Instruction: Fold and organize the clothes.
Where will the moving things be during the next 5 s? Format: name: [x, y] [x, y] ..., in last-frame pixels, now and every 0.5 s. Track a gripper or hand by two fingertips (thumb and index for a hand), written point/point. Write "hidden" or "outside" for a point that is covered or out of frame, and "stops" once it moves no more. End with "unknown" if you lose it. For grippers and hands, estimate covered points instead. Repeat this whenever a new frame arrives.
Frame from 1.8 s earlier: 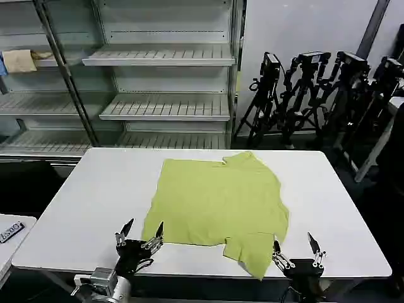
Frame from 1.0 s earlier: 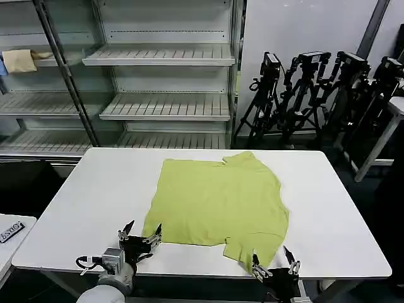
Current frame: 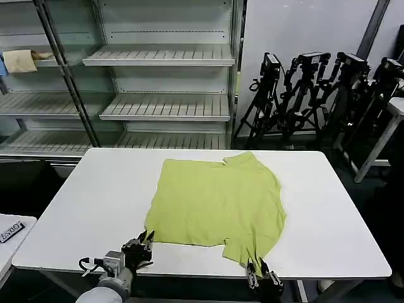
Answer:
lime green T-shirt: [218, 206] [219, 208] [220, 211] [220, 205] [221, 199] [220, 198] [220, 198] [220, 198] [221, 198] [221, 199] [222, 209]
robot's left gripper: [150, 233]/[151, 233] [149, 232]/[149, 232] [146, 231]/[147, 231] [150, 220]/[150, 220] [150, 208]/[151, 208] [141, 203]/[163, 206] [140, 208]/[161, 210] [156, 213]/[157, 213] [159, 217]/[159, 217] [160, 220]/[160, 220] [156, 233]/[157, 233]
robot's right gripper: [253, 261]/[253, 261] [261, 255]/[261, 255] [275, 238]/[275, 238] [273, 222]/[273, 222] [270, 211]/[270, 211] [251, 211]/[273, 206] [261, 215]/[284, 211] [273, 224]/[296, 222] [282, 224]/[282, 224] [282, 226]/[282, 226] [287, 237]/[287, 237]

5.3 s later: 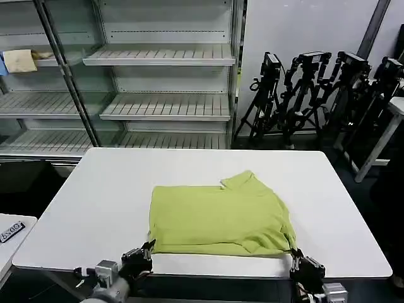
lime green T-shirt: [223, 218] [222, 224] [222, 224] [222, 224] [221, 224] [220, 223] [216, 223] [214, 222] [215, 222] [216, 225] [216, 231]
robot's left gripper: [152, 243]/[153, 243] [137, 240]/[160, 244] [133, 219]/[156, 222] [141, 196]/[162, 199] [149, 187]/[168, 191] [159, 191]/[160, 191] [160, 195]/[161, 195] [158, 193]/[160, 194] [161, 190]/[162, 191] [159, 196]/[160, 196] [157, 205]/[159, 206]
robot's right gripper: [285, 248]/[291, 247] [284, 239]/[311, 235] [275, 210]/[299, 207] [253, 182]/[274, 180] [244, 172]/[262, 170] [247, 176]/[247, 176] [244, 179]/[244, 179] [246, 172]/[246, 172] [249, 165]/[249, 165] [259, 178]/[259, 178] [270, 199]/[270, 199]

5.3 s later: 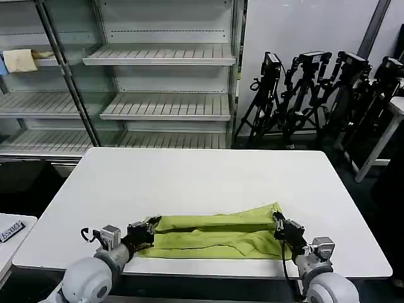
lime green T-shirt: [216, 234] [216, 235] [216, 235] [216, 235] [217, 235] [206, 233] [175, 226] [161, 223] [170, 223] [178, 224] [182, 226]
robot's left gripper: [159, 218]/[161, 219] [150, 218]/[170, 225] [144, 217]/[165, 220] [153, 229]/[163, 229] [162, 234]/[163, 234] [149, 225]/[151, 225] [113, 206]/[114, 206] [98, 194]/[99, 193] [138, 189]/[139, 188] [175, 200]/[176, 199] [197, 209]/[204, 209]
robot's right gripper: [270, 209]/[270, 209] [259, 218]/[280, 216] [265, 216]/[288, 214] [267, 216]/[291, 215] [268, 215]/[292, 215] [269, 214]/[293, 213] [271, 211]/[296, 211] [273, 213]/[297, 213] [277, 214]/[302, 214] [281, 215]/[306, 215] [283, 215]/[308, 215]

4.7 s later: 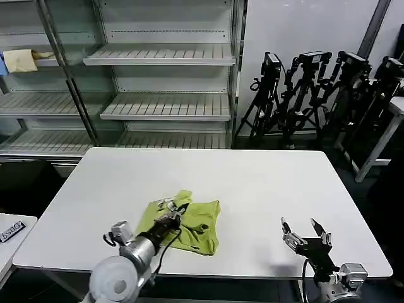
lime green T-shirt: [181, 224] [184, 227] [184, 227] [185, 227] [189, 227] [192, 227] [194, 227] [191, 225] [142, 207] [55, 181] [101, 211]
robot's left gripper: [186, 204]/[188, 204] [197, 211]/[216, 210] [196, 210]/[215, 210] [155, 202]/[175, 201] [151, 211]/[170, 208] [160, 216]/[174, 211] [171, 213]/[172, 213] [173, 211]/[173, 210] [125, 191]/[126, 190] [61, 158]/[62, 158] [133, 205]/[133, 206]
robot's right gripper: [282, 215]/[307, 215] [283, 215]/[308, 215] [280, 214]/[305, 214] [276, 214]/[301, 215] [279, 215]/[303, 215] [280, 215]/[305, 216] [282, 216]/[307, 217] [283, 216]/[309, 218] [280, 212]/[305, 213] [269, 208]/[293, 209] [274, 211]/[299, 211]

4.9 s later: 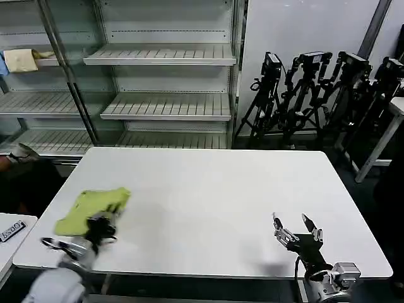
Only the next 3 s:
lime green T-shirt: [92, 211] [140, 211] [175, 205] [181, 206] [182, 207] stops
gloved human hand: [30, 157]/[39, 156] [18, 159]/[23, 162] [52, 177]/[59, 182] [46, 175]/[55, 183] [38, 177]/[45, 183] [30, 179]/[36, 183] [22, 181]/[27, 184]
robot's left gripper: [116, 202]/[117, 202] [167, 201]/[167, 202] [192, 191]/[212, 200] [196, 186]/[217, 192] [163, 184]/[184, 187] [126, 188]/[150, 190] [118, 191]/[142, 193]
robot's right gripper: [273, 210]/[298, 211] [275, 215]/[300, 216] [279, 217]/[306, 217] [280, 213]/[307, 211] [280, 208]/[307, 206] stops

